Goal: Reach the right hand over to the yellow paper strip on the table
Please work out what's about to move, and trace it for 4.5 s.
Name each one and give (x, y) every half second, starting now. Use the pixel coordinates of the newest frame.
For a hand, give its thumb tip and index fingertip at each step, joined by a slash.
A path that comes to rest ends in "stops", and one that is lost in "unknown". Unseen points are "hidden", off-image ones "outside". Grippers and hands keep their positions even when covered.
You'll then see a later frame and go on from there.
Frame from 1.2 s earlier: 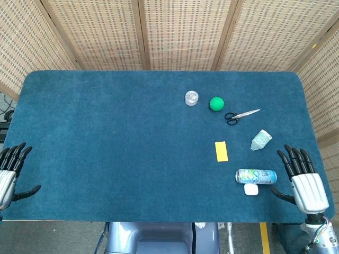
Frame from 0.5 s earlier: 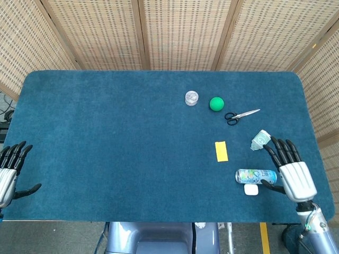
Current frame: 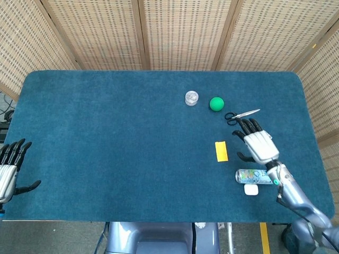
yellow paper strip: (221, 151) (221, 151) (221, 151) (221, 151) (221, 151) (221, 151) (221, 151) (221, 151) (222, 152) (223, 165)
right robot hand: (237, 153)/(233, 133) (228, 145)/(223, 131) (225, 146)/(221, 133) (223, 149)/(219, 137) (222, 148)/(217, 137) (221, 144)/(217, 133) (221, 146)/(218, 134) (221, 145)/(218, 135) (220, 147)/(217, 138) (222, 162)/(219, 153)

